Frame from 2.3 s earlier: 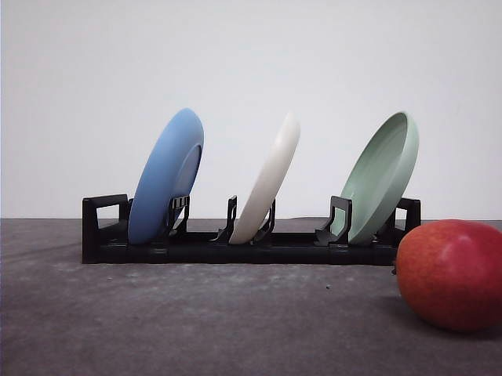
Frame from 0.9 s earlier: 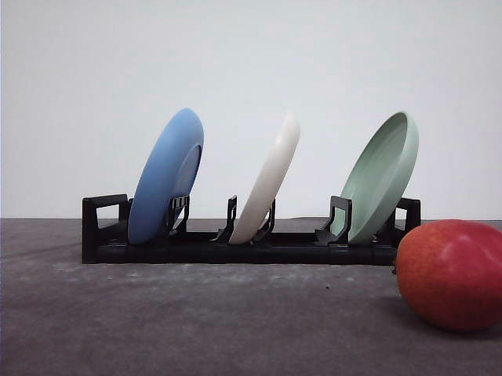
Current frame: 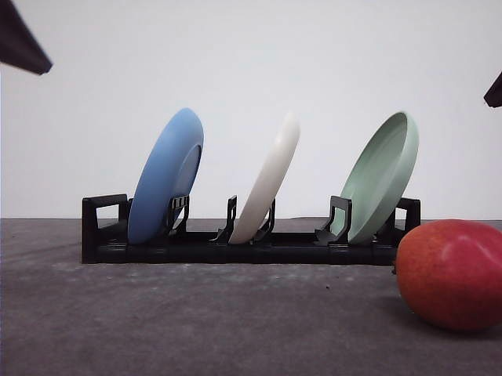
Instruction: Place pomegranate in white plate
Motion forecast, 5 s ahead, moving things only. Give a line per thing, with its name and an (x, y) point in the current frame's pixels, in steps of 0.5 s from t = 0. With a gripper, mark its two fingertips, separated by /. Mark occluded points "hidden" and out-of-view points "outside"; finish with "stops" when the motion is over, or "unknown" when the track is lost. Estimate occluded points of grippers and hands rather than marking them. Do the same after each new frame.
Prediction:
white plate: (265, 179) (265, 179) (265, 179) (265, 179) (265, 179) (264, 179) (262, 169) (262, 138) (263, 80) (222, 50) (166, 101)
robot's left gripper: (63, 60)/(64, 60) (70, 59)/(93, 45) (182, 69)/(207, 59) (261, 119)/(289, 117) (289, 157)/(316, 159) (295, 169)/(297, 169) (296, 153)/(297, 153) (292, 89)/(293, 88) outside outside (203, 142)/(204, 142)
robot's right gripper: (484, 100)/(485, 100) (466, 89)/(497, 103) (466, 89)/(497, 103) (466, 89)/(498, 103) (466, 89)/(498, 103) (466, 89)/(498, 103) (466, 89)/(498, 103) (466, 89)/(498, 103) (466, 89)/(498, 103) (468, 91)/(500, 105) (470, 95)/(500, 108)

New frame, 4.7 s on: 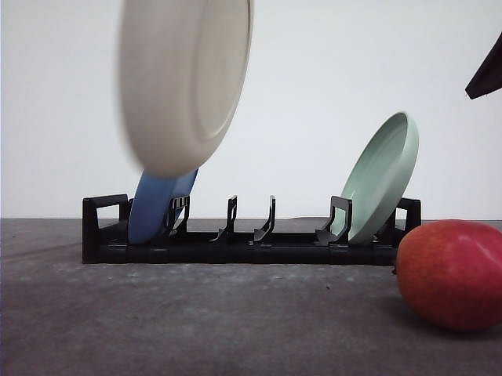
white plate: (186, 55) (185, 165) (220, 265) (225, 296) (227, 303) stops
red pomegranate: (456, 275) (456, 275) (456, 275) (456, 275) (456, 275) (456, 275) (456, 275) (456, 275) (456, 275) (456, 275) (455, 264)
robot's left gripper: outside (207, 196)/(207, 197) (230, 309)/(230, 315) (236, 270)/(236, 327) (224, 223)/(246, 241) (108, 150)/(134, 136) (16, 84)/(47, 73) outside/(22, 101) stops
robot's right gripper: (468, 93)/(500, 106) (470, 95)/(500, 109) (470, 97)/outside (470, 97)/outside (471, 97)/outside (471, 97)/outside (473, 101)/outside (460, 96)/(495, 123) (454, 154)/outside (405, 222)/(475, 240) (412, 297)/(467, 303)

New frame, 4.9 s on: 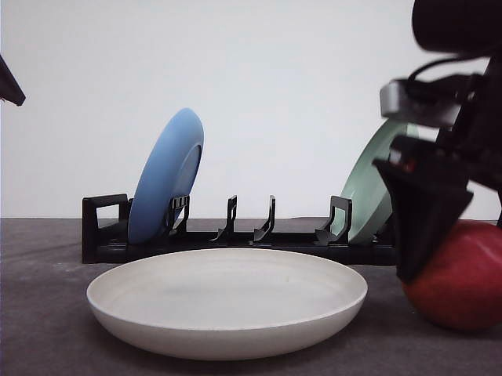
red pomegranate: (460, 275) (437, 219) (328, 234) (241, 246) (242, 251) (245, 264) (240, 262) (237, 261) stops
robot's left gripper: outside/(21, 103) outside/(21, 103) outside/(21, 103) outside/(21, 103) outside/(20, 103) outside/(21, 103) outside/(21, 103) outside/(21, 103) outside/(21, 103) outside outside
robot's right gripper: (407, 288)/(468, 295) (381, 244)/(432, 255) (205, 183)/(251, 201) (184, 254)/(233, 262) (184, 257)/(233, 264) (180, 277)/(244, 283) (187, 171)/(239, 188) (316, 124)/(359, 146) (421, 136)/(469, 154) (458, 157)/(461, 158) (458, 157)/(461, 158)

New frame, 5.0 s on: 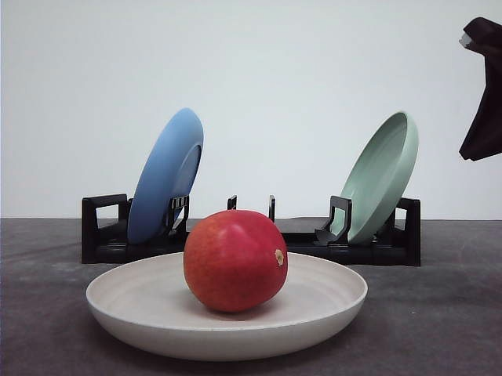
robot's right gripper: (458, 157)/(461, 158) (458, 157)/(461, 158) (458, 157)/(461, 158) (458, 157)/(461, 158) outside outside outside stops

